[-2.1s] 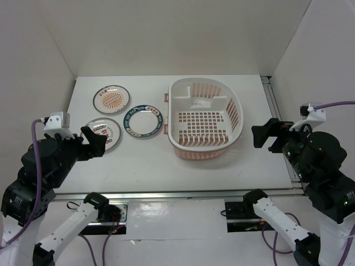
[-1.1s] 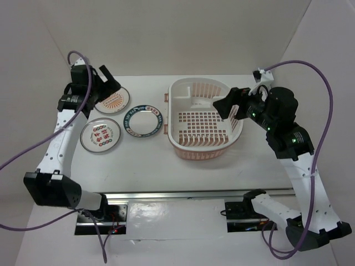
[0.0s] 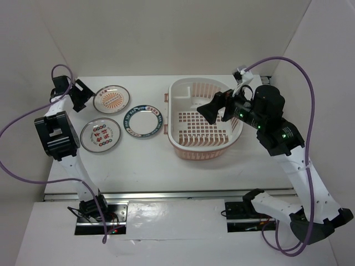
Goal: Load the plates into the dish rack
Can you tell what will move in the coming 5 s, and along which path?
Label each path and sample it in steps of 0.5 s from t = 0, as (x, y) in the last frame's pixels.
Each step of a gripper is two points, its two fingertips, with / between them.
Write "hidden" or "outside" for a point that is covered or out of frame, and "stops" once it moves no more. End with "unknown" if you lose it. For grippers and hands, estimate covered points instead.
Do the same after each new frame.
plate with orange sunburst: (112, 99) (112, 99) (112, 99) (112, 98) (114, 93) (117, 77) (144, 94) (163, 105) (170, 99) (182, 93) (194, 109)
robot's left gripper: (85, 105)/(95, 94) (90, 109)/(97, 102) (94, 106)/(97, 102) (96, 103)/(97, 102) (98, 99)/(99, 98) (97, 78)/(98, 77) (122, 94)/(123, 94) (142, 101)/(142, 101) (141, 98)/(145, 98) (129, 117)/(142, 118) (123, 138)/(138, 137)
robot's right gripper: (198, 108)/(214, 99) (195, 108)/(212, 100) (194, 108)/(211, 100) (194, 108)/(211, 100) (192, 107)/(209, 101) (186, 105)/(202, 98) (184, 84)/(199, 78) (180, 96)/(190, 91) (183, 94)/(183, 94) (207, 80)/(208, 80) (209, 101)/(210, 101)

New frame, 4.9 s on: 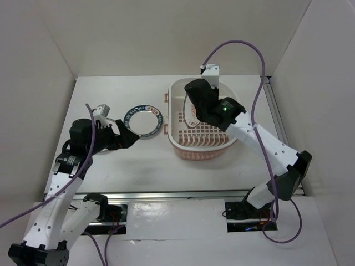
plate with orange sunburst: (193, 108) (196, 113) (193, 123) (192, 127) (190, 128) stops
robot's right gripper: (208, 97)/(209, 97) (210, 104)/(210, 104) (206, 113)/(206, 113) (202, 118)/(203, 118) (200, 119)/(200, 119) (199, 121)/(200, 121) (198, 121)/(198, 121) (194, 124)/(195, 124) (190, 128)/(194, 128) (187, 127)/(194, 126) (178, 123)/(198, 121)

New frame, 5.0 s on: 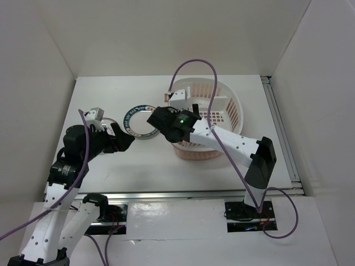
plate with red characters: (100, 135) (100, 135) (100, 135) (100, 135) (101, 133) (104, 129) (105, 126) (105, 119) (122, 107) (137, 108) (149, 106)
robot's left gripper: (118, 137)/(134, 137) (110, 146)/(125, 136) (111, 164)/(119, 149) (101, 158)/(106, 142) (100, 152)/(103, 140) (101, 147)/(101, 144) (98, 142)/(99, 140) (93, 135)/(93, 134) (101, 115)/(102, 114) (114, 115)/(115, 115) (118, 117)/(120, 116)
robot's right gripper: (177, 122)/(197, 120) (164, 121)/(190, 114) (164, 138)/(186, 123) (162, 141)/(184, 125) (160, 140)/(181, 124) (158, 141)/(180, 125) (158, 142)/(180, 126) (160, 141)/(181, 126) (169, 88)/(188, 79) (156, 100)/(169, 90) (159, 101)/(159, 101)

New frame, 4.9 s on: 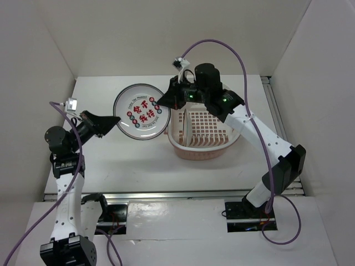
plate with red characters: (142, 111) (175, 85) (216, 95) (212, 107) (206, 120) (202, 126) (199, 129) stops
robot's left gripper: (119, 117)/(119, 117) (112, 122)/(121, 120) (112, 132)/(123, 128) (111, 134)/(122, 129) stops
robot's right gripper: (158, 102)/(159, 102) (193, 82)/(194, 82) (231, 96)/(232, 96) (225, 104)/(226, 104) (215, 114)/(216, 114) (212, 121)/(213, 121) (209, 124)/(210, 124) (211, 124)/(211, 124) (213, 124)/(214, 124) (213, 124)/(214, 124) (211, 126)/(211, 126)

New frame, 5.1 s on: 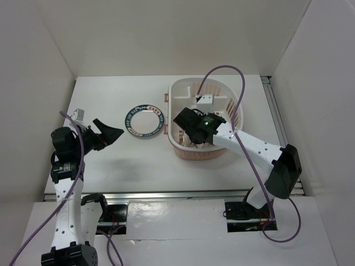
plate with green rim: (145, 121) (145, 121) (145, 121) (145, 121) (145, 121) (145, 121) (145, 121) (145, 121) (145, 121) (146, 118) (134, 111)
robot's left gripper: (111, 135)/(122, 130) (111, 135)/(122, 130) (111, 135)/(122, 130) (112, 136)/(123, 131) (112, 136)/(123, 131) (112, 136)/(123, 131) (117, 141)/(124, 131) (122, 140)/(130, 128) (128, 131)/(132, 123) (131, 125)/(131, 124) (118, 117)/(119, 116)
robot's right gripper: (210, 126)/(211, 126) (209, 127)/(209, 127) (205, 129)/(208, 129) (202, 132)/(209, 132) (196, 132)/(211, 133) (188, 130)/(206, 131) (175, 126)/(199, 120) (156, 120)/(179, 104) (158, 125)/(179, 108) (158, 129)/(179, 113) (163, 120)/(185, 107)

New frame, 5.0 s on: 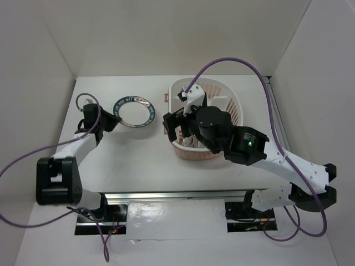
plate with green rim: (134, 111) (131, 107) (140, 119) (147, 122) (153, 114) (192, 77) (229, 94) (224, 107) (219, 116) (214, 125) (213, 127)
robot's left gripper: (119, 119)/(120, 118) (106, 112)/(107, 112) (118, 122)/(119, 123) (125, 122)/(126, 123) (124, 117)/(125, 118) (112, 125)/(127, 124) (109, 134)/(124, 132) stops
robot's right gripper: (164, 121)/(186, 108) (157, 104)/(175, 91) (162, 105)/(176, 94) (166, 111)/(173, 105) (162, 116)/(163, 116) (205, 80)/(206, 80) (237, 98)/(239, 98) (229, 113)/(231, 113) (223, 119)/(225, 119) (221, 125)/(222, 125) (219, 127)/(221, 127)

